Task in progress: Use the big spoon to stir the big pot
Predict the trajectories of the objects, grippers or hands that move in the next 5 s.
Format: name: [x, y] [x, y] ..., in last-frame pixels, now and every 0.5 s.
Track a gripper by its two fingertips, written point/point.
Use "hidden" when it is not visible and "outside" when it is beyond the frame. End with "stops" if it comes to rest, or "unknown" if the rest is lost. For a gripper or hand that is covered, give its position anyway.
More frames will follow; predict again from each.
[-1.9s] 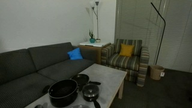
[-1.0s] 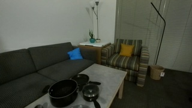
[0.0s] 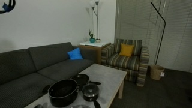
gripper: outside [4, 48]/outside [24, 65]/outside [37, 79]/[14, 80] [41, 83]/[20, 84] [42, 84]/[20, 85] [49, 93]/[28, 95] [51, 105]/outside [51, 105]/outside outside outside

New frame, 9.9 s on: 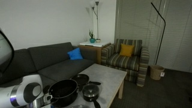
big black spoon: hidden hidden hidden hidden hidden hidden hidden [43, 104] [48, 96] [51, 96] [55, 99]
gripper: outside outside outside outside outside outside outside [49, 106]/outside [51, 95]/[46, 97] [55, 96]/[51, 98] [59, 100]/[55, 103]

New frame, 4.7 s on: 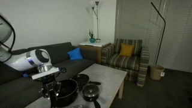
big black spoon: [53, 100] [57, 98] [61, 97] [62, 95] stops
gripper: [57, 100]/[53, 102] [60, 98]/[57, 100] [63, 95]/[55, 100] [63, 92]/[51, 100] [61, 87]/[50, 93] [61, 86]/[50, 92] [63, 86]/[52, 91] [65, 89]/[54, 94] [63, 84]/[52, 90] [68, 72]/[58, 78] [74, 78]/[64, 83]

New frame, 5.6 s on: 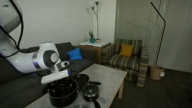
big black spoon: [63, 94] [63, 94] [63, 94] [63, 94] [63, 94] [63, 94] [63, 95] [64, 95] [65, 93] [64, 89] [62, 86]
gripper: [70, 89]/[58, 93] [69, 90]/[57, 94] [69, 92]/[56, 97] [67, 98]/[54, 104] [67, 101]/[54, 107] [73, 97]/[60, 102] [71, 98]/[62, 102] [69, 100]/[65, 102] [71, 96]/[67, 98] [70, 86]/[66, 87] [65, 82]/[61, 84]

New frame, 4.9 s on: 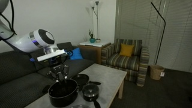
big black spoon: [63, 86] [58, 87] [56, 88] [56, 88] [56, 87] [57, 85] [60, 84] [63, 83] [68, 83] [72, 84] [72, 86]
gripper: [66, 83]/[62, 85] [62, 83]/[57, 85] [59, 85]/[55, 87] [59, 85]/[54, 87] [57, 83]/[53, 85] [61, 80]/[57, 82] [63, 79]/[59, 81] [66, 78]/[62, 80] [70, 78]/[67, 80] [77, 80]/[74, 82] [75, 82]/[71, 85]

